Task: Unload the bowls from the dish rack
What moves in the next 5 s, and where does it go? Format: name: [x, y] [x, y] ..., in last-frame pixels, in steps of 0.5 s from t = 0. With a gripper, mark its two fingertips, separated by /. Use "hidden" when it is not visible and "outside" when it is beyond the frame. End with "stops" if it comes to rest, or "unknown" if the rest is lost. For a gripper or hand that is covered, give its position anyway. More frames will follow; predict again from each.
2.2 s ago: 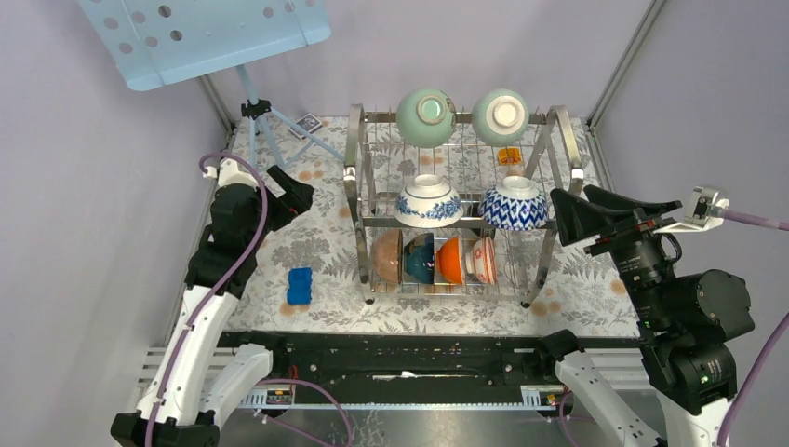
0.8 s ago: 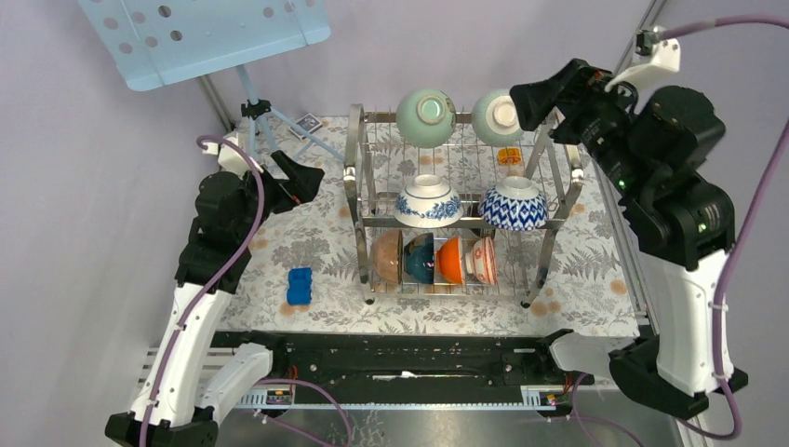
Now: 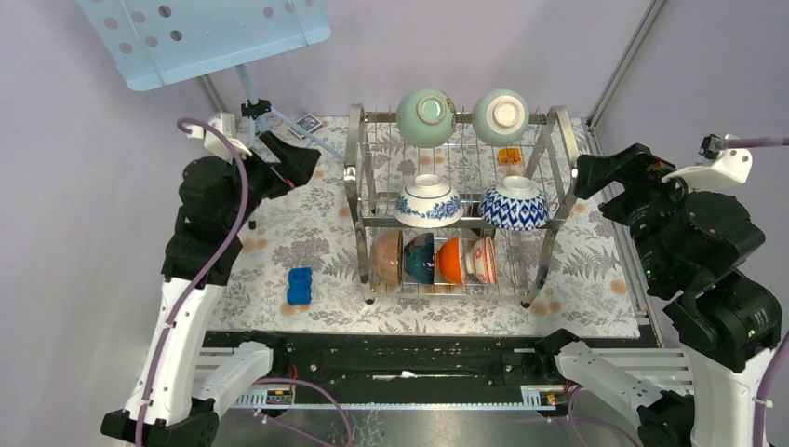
metal dish rack: [461, 204] [461, 204] [461, 204] [461, 204] [458, 202] [443, 193] [413, 179] [403, 174] stops
red and white patterned bowl: [482, 261] [482, 261] [482, 261] [482, 261] [480, 259] [469, 251] [445, 234] [438, 228] stops
orange bowl: [451, 261] [451, 261] [451, 261] [451, 261] [449, 259] [438, 250] [415, 235] [408, 230] stops
dark teal bowl: [419, 258] [419, 258] [419, 258] [419, 258] [417, 256] [406, 248] [384, 234] [377, 230] stops
brown bowl: [387, 257] [387, 257] [387, 257] [387, 257] [386, 255] [376, 246] [354, 234] [348, 230] stops
white bowl with blue flowers: [428, 202] [428, 202] [428, 202] [428, 202] [425, 200] [410, 190] [380, 171] [371, 165] stops
blue zigzag bowl: [513, 205] [513, 205] [513, 205] [513, 205] [510, 203] [494, 191] [462, 170] [452, 163] stops
pale green bowl: [425, 119] [425, 119] [425, 119] [425, 119] [423, 117] [408, 109] [379, 96] [370, 91] stops
pale green bowl: [501, 117] [501, 117] [501, 117] [500, 117] [497, 115] [482, 107] [450, 92] [440, 88] stops
robot's left gripper: [289, 163]/[319, 151] [329, 147]/[364, 146] [331, 153]/[367, 152] [343, 159]/[371, 161] [354, 158]/[367, 158] [339, 151]/[351, 151] [303, 135]/[312, 134] [288, 134]/[312, 130] [254, 140]/[298, 127] [226, 205]/[262, 183] [241, 267]/[272, 244]
robot's right gripper: [581, 155]/[623, 173] [563, 164]/[601, 178] [556, 162]/[588, 173] [561, 162]/[580, 168] [560, 163]/[575, 167] [546, 153]/[560, 156] [503, 129]/[515, 130] [485, 129]/[522, 134] [506, 158]/[546, 160] [491, 230]/[522, 226] [468, 276]/[488, 275]

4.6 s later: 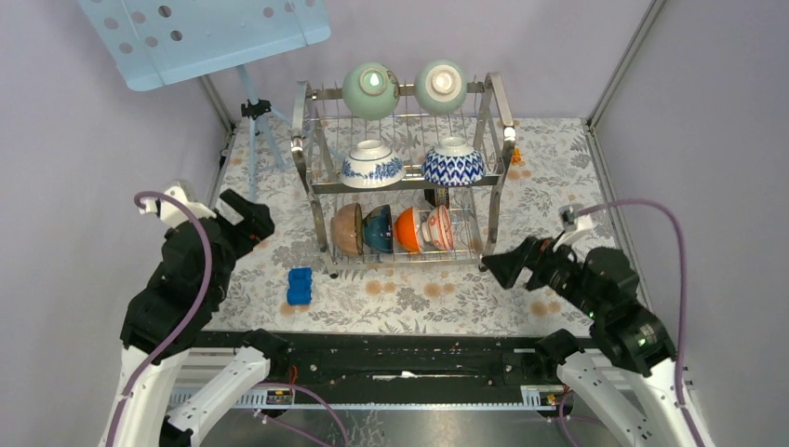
robot's left gripper: [230, 229]/[265, 205] [244, 274]/[273, 250] [252, 268]/[280, 244] [250, 259]/[281, 236] [249, 255]/[281, 233] [259, 257]/[291, 237] [263, 255]/[295, 236] stops
robot's right gripper: [483, 256]/[510, 251] [470, 272]/[491, 271] [488, 242]/[516, 242] [540, 205]/[581, 216] [539, 208]/[579, 210] [500, 240]/[535, 235] [483, 252]/[514, 249] [447, 266]/[480, 254] [428, 260]/[456, 255] [434, 242]/[455, 241] [444, 231]/[460, 230]

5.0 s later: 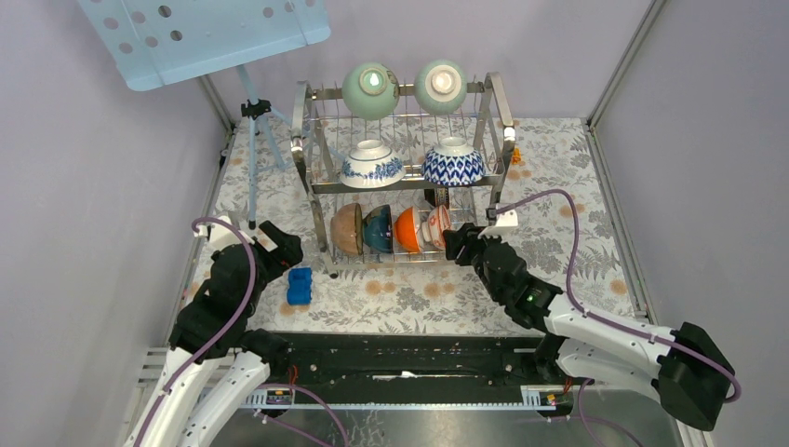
red and white patterned bowl: [438, 228] [438, 228] [438, 228] [438, 228] [437, 228] [435, 229] [436, 231] [440, 234] [441, 237] [440, 241] [440, 250]
robot's right gripper: [445, 231]/[461, 230] [440, 231]/[453, 230] [436, 232]/[446, 231] [437, 232]/[443, 231] [436, 230]/[439, 229] [436, 228]/[439, 227] [438, 226]/[440, 226] [439, 223]/[440, 223] [439, 227]/[439, 227] [435, 226]/[436, 226] [445, 241]/[445, 240]

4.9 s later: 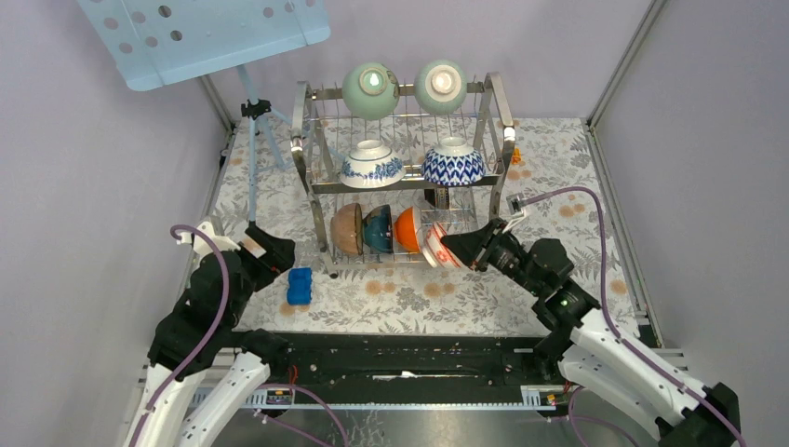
red and white patterned bowl: [440, 247] [439, 262] [438, 278] [437, 291] [434, 297] [430, 304] [427, 307] [422, 307] [418, 309] [411, 313] [392, 301]
robot's left gripper: [262, 260]/[292, 241] [286, 272]/[314, 255] [310, 288]/[336, 273] [325, 305]/[349, 292] [338, 303]/[366, 299] [372, 303]/[402, 306] [377, 303]/[407, 308] [390, 305]/[409, 310] [399, 307]/[402, 307] [394, 308]/[395, 308] [374, 299]/[375, 299]
robot's right gripper: [442, 237]/[443, 237] [444, 275]/[445, 274] [425, 298]/[426, 297] [413, 311]/[413, 310] [412, 319]/[412, 318] [416, 327]/[416, 326] [416, 332]/[416, 331] [409, 333]/[409, 332] [404, 334]/[404, 333] [394, 351]/[403, 313] [383, 321]/[416, 299]

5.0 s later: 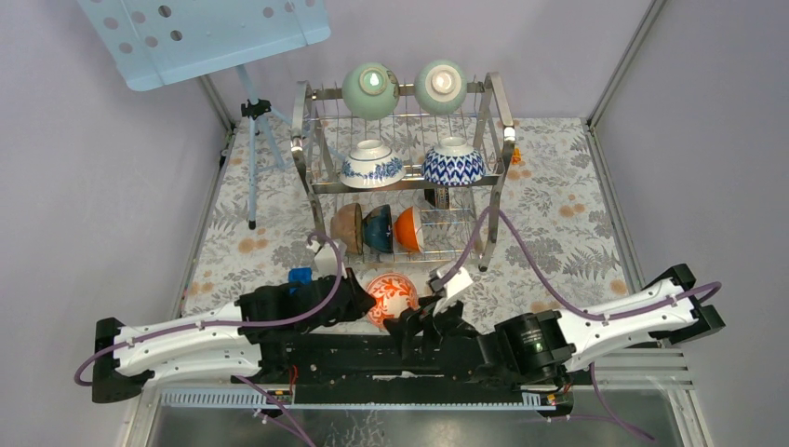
red and white patterned bowl: [391, 300] [388, 302] [385, 303] [384, 303] [398, 307] [444, 288] [506, 242] [535, 201] [544, 181] [551, 171] [552, 165]
robot's left gripper: [373, 299]/[374, 299] [363, 302]/[365, 302] [365, 301]/[366, 301] [365, 301]/[366, 301] [356, 300]/[378, 298] [342, 290]/[370, 285] [330, 287]/[359, 281] [325, 286]/[353, 280] [307, 277]/[337, 268] [286, 269]/[312, 256] [278, 271]/[305, 256]
robot's right gripper: [385, 318]/[417, 299] [412, 286]/[435, 286] [405, 291]/[421, 290] [403, 297]/[410, 296] [414, 301]/[414, 301] [476, 281]/[476, 281] [535, 237]/[535, 237] [567, 206]/[567, 206] [577, 188]/[577, 188] [568, 195]/[568, 195] [565, 181]/[565, 181]

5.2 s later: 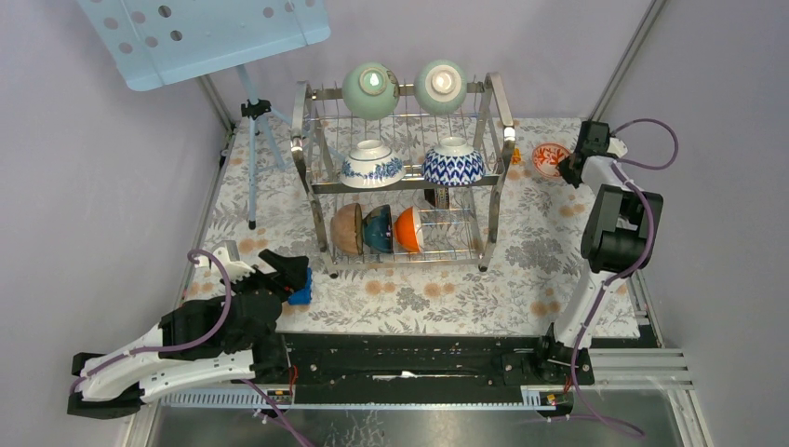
robot's left gripper: [278, 271]/[305, 256] [278, 271]/[305, 256] [277, 272]/[304, 257] [277, 272]/[304, 257] [277, 272]/[304, 257] [277, 273]/[305, 257] [280, 273]/[312, 258] [284, 265]/[317, 251] [300, 265]/[334, 254] [305, 268]/[340, 257] [305, 272]/[338, 262]
robot's right gripper: [565, 175]/[565, 175] [562, 180]/[562, 180] [561, 182]/[561, 182] [558, 176]/[564, 183] [554, 167]/[571, 187] [559, 148]/[578, 172] [546, 145]/[570, 167] [494, 225]/[516, 225] [470, 264]/[487, 256] [442, 278]/[460, 267] [418, 275]/[445, 265]

